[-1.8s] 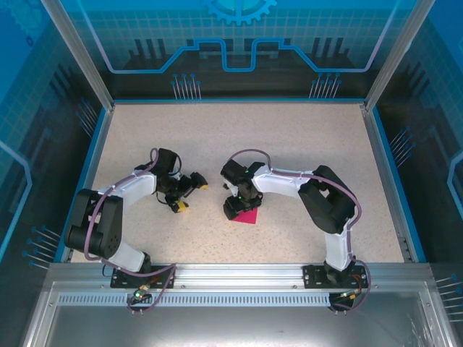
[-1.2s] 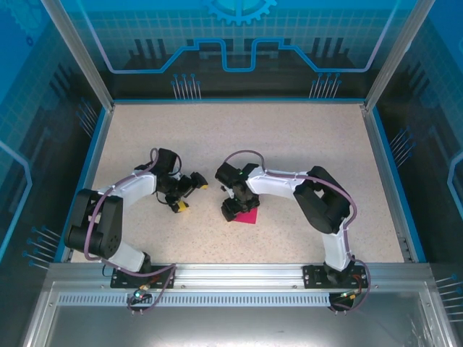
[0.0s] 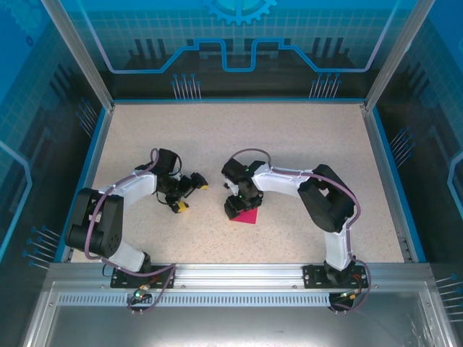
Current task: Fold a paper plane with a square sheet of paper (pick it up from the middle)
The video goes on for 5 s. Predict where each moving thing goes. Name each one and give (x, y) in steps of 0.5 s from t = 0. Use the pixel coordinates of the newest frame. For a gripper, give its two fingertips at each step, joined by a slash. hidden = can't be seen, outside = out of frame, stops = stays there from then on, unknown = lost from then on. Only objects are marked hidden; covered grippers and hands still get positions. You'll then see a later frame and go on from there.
robot's left gripper: (188, 206)/(205, 189) (188, 206)/(205, 189) (193, 209)/(209, 193) (201, 207)/(216, 193) (218, 206)/(223, 203) (232, 209)/(232, 208) (235, 210)/(235, 210) (235, 210)/(235, 210) (235, 210)/(235, 210) (235, 210)/(235, 210) (244, 205)/(245, 205)
robot's right gripper: (235, 218)/(249, 211) (237, 217)/(248, 211) (237, 216)/(249, 212) (239, 214)/(248, 211) (241, 212)/(247, 210) (241, 211)/(246, 209) (243, 210)/(249, 208) (247, 199)/(257, 198) (242, 192)/(256, 191) (253, 201)/(257, 201) (251, 202)/(255, 202)

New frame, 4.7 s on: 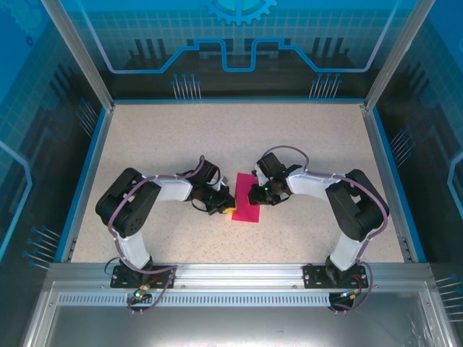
robot's left gripper: (236, 210)/(236, 210) (246, 204)/(247, 203) (248, 202)/(249, 202) (248, 202)/(249, 201) (248, 202)/(249, 201) (250, 198)/(251, 197) (250, 199)/(251, 199) stops
robot's right gripper: (251, 202)/(255, 202) (251, 202)/(255, 202) (259, 200)/(269, 201) (252, 201)/(261, 202) stops

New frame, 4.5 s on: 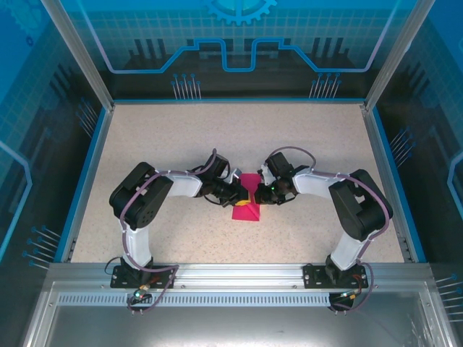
robot's left gripper: (249, 202)/(250, 201) (249, 202)/(250, 202) (248, 204)/(248, 204) (247, 204)/(248, 204) (247, 205)/(247, 205) (247, 205)/(247, 205) (241, 201)/(243, 200) (229, 189)/(232, 187) (241, 194)/(241, 194) (240, 199)/(241, 199) (240, 199)/(241, 199)
robot's right gripper: (257, 201)/(258, 201) (256, 201)/(258, 201) (256, 201)/(257, 201) (256, 201)/(258, 201) (257, 193)/(261, 193) (254, 203)/(254, 203) (253, 203)/(253, 203) (253, 202)/(253, 202) (252, 202)/(253, 202) (251, 196)/(251, 196) (245, 207)/(245, 207)

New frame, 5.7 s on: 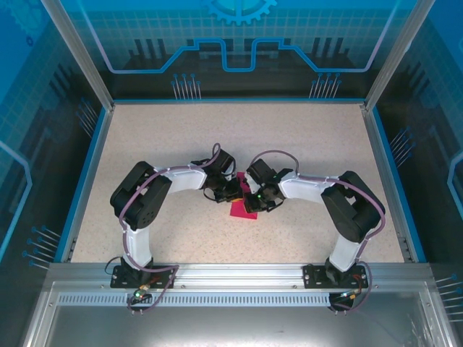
robot's left gripper: (240, 199)/(240, 199) (240, 199)/(240, 199) (240, 199)/(240, 199) (240, 199)/(240, 199) (240, 199)/(240, 199) (241, 199)/(241, 199) (248, 202)/(249, 202) (247, 209)/(248, 209) (243, 203)/(244, 203) (230, 187)/(231, 186) (225, 184)/(232, 181)
robot's right gripper: (249, 210)/(249, 210) (251, 213)/(251, 213) (255, 217)/(255, 217) (257, 218)/(257, 218) (252, 214)/(252, 214) (255, 218)/(255, 218) (255, 218)/(255, 218) (255, 218)/(255, 218) (256, 218)/(256, 218) (256, 217)/(256, 217) (253, 193)/(259, 193)

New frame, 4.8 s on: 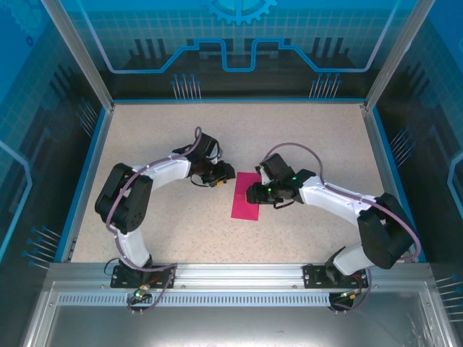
red folded paper: (247, 196) (247, 196) (247, 196) (247, 196) (248, 196) (248, 196) (248, 196) (248, 196) (248, 195) (248, 195) (245, 183)
robot's left gripper: (225, 182)/(233, 179) (242, 194)/(244, 193) (247, 200)/(248, 200) (246, 202)/(247, 202) (237, 193)/(238, 193) (224, 177)/(230, 174) (223, 189)/(238, 179) (232, 196)/(246, 186) (240, 201)/(250, 194) (245, 198)/(249, 195) (245, 193)/(246, 193)
robot's right gripper: (249, 198)/(258, 199) (250, 206)/(251, 206) (253, 210)/(253, 210) (253, 210)/(253, 210) (254, 211)/(254, 211) (250, 200)/(258, 200) (252, 196)/(263, 196) (254, 197)/(255, 197) (257, 196)/(257, 196) (258, 189)/(266, 190) (270, 172)/(287, 176)

